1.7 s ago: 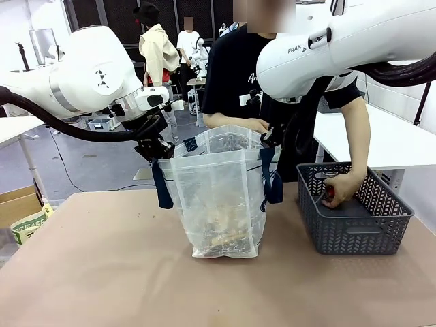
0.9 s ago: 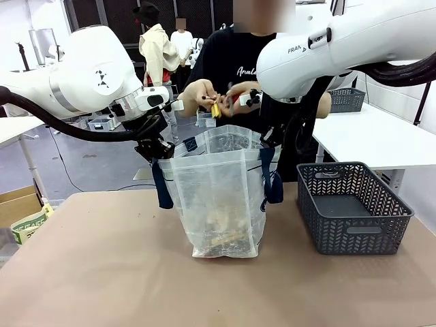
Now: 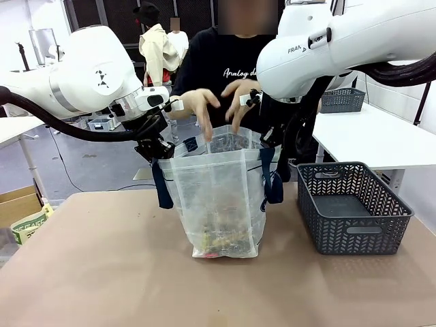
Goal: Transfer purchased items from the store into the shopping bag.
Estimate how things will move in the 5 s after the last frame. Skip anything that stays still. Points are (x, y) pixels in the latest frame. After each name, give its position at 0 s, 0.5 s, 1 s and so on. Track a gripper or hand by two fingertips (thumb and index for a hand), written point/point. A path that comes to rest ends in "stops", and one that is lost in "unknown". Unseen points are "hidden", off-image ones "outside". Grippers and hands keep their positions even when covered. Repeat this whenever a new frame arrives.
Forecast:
translucent shopping bag with navy handles: (220, 192) (220, 192) (220, 192) (220, 192) (220, 192) (220, 192) (220, 192) (220, 191) (224, 188) (227, 185) (228, 186)
dark gray plastic basket: (353, 208) (353, 208) (353, 208) (353, 208) (353, 208) (352, 207) (338, 183) (344, 143) (368, 125) (383, 124) (390, 126)
hand on the left: (219, 106)/(209, 140) outside outside outside outside outside outside (319, 140)/(322, 149) (342, 128)/(349, 136) (368, 117)/(380, 124) (376, 117)/(388, 125)
hand on the right: (222, 95)/(227, 119) outside outside outside (317, 171)/(320, 177) (325, 167)/(323, 176) (320, 149)/(317, 156) (319, 121)/(313, 128) outside outside outside
robot's left gripper: (169, 175)/(169, 175) (169, 175)/(169, 175) (169, 175)/(169, 175) (169, 175)/(169, 175) (169, 175)/(169, 175) (169, 175)/(169, 175) (169, 175)/(169, 175) (170, 175)/(170, 175) (186, 171)/(186, 171) (197, 167)/(197, 167) (198, 167)/(198, 167)
robot's right gripper: (274, 160)/(274, 160) (274, 160)/(274, 160) (274, 160)/(274, 160) (274, 160)/(274, 160) (274, 160)/(274, 160) (274, 160)/(274, 160) (274, 160)/(274, 160) (273, 160)/(273, 160) (262, 154)/(262, 154) (254, 152)/(254, 152) (253, 152)/(253, 152)

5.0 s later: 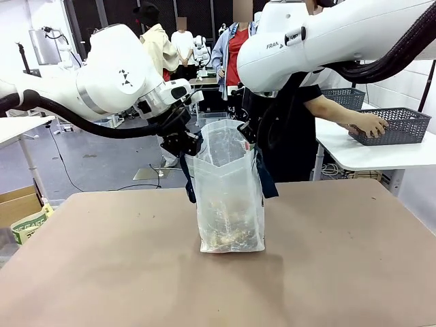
dark gray plastic basket: (339, 100) (339, 100) (339, 100) (339, 100) (339, 100) (339, 100) (344, 107) (361, 113) (365, 114) stops
hand on the left: (376, 117)/(388, 125) (360, 116)/(368, 120) (296, 181)/(293, 191) (298, 182)/(295, 192) (302, 182)/(298, 192) (301, 182)/(297, 192) (293, 182)/(289, 192) (293, 181)/(289, 191) (294, 181)/(290, 191) (293, 181)/(289, 191) (302, 181)/(298, 191)
hand on the right: outside (346, 108)/(341, 116) outside outside outside (328, 93)/(330, 101) (332, 98)/(334, 106) (350, 105)/(348, 111) (348, 102)/(346, 108) (338, 97)/(339, 103) outside
robot's left gripper: (198, 167)/(198, 167) (201, 167)/(201, 167) (199, 166)/(198, 166) (207, 164)/(207, 164) (217, 161)/(217, 161) (218, 162)/(217, 162) (220, 163)/(220, 164) (220, 163)/(220, 164) (226, 162)/(218, 165) (239, 151)/(220, 161) (241, 146)/(217, 160)
robot's right gripper: (253, 152)/(253, 152) (245, 154)/(245, 154) (245, 155)/(244, 155) (242, 154)/(242, 154) (234, 152)/(233, 152) (232, 152)/(232, 152) (222, 152)/(222, 152) stops

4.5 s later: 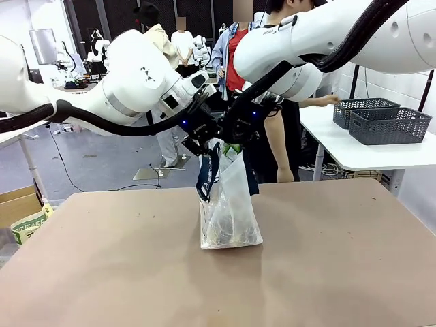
hand on the left: (293, 181)/(289, 191) (302, 181)/(298, 191) (305, 181)/(300, 191) (305, 181)/(301, 191) (310, 181)/(307, 192) (320, 183)/(316, 193) outside outside outside outside outside
robot's left gripper: (239, 151)/(220, 161) (241, 146)/(217, 160) (243, 156)/(218, 168) (238, 162)/(223, 169) (228, 165)/(226, 166) stops
robot's right gripper: (224, 155)/(224, 155) (224, 155)/(224, 155) (224, 155)/(224, 155) (224, 156)/(223, 156) (223, 156)/(223, 156) (222, 156)/(222, 156) (222, 156)/(222, 156) (228, 155)/(220, 152) (248, 150)/(226, 141) (280, 146)/(254, 141) (296, 130)/(280, 138)

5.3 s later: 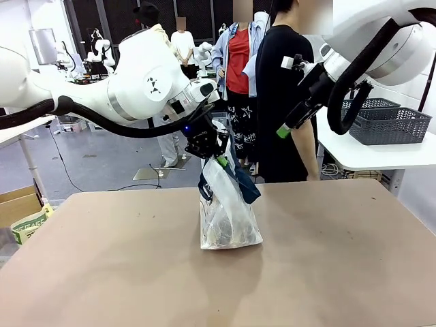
translucent shopping bag with navy handles: (229, 193) (227, 192) (222, 187) (202, 170) (187, 155) (127, 148) (102, 164) (88, 176) (84, 182) (71, 189) (58, 196)
robot's left gripper: (225, 166)/(224, 166) (225, 166)/(224, 166) (218, 160)/(217, 160) (201, 139)/(200, 139) (175, 124)/(174, 124) (117, 115)/(115, 115) (78, 131)/(76, 130) (81, 137)/(79, 137) (71, 143)/(70, 142) (44, 143)/(43, 143) (35, 161)/(34, 161)

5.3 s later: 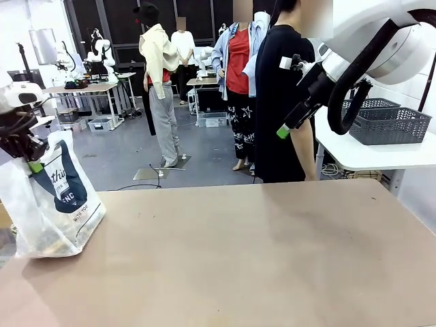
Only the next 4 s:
robot's left gripper: (38, 171)/(36, 170) (38, 175)/(37, 175) (38, 175)/(37, 175) (44, 177)/(32, 175) (50, 171)/(26, 167) (49, 158)/(20, 154) (48, 147)/(19, 142) (49, 147)/(19, 142) (66, 150)/(49, 145)

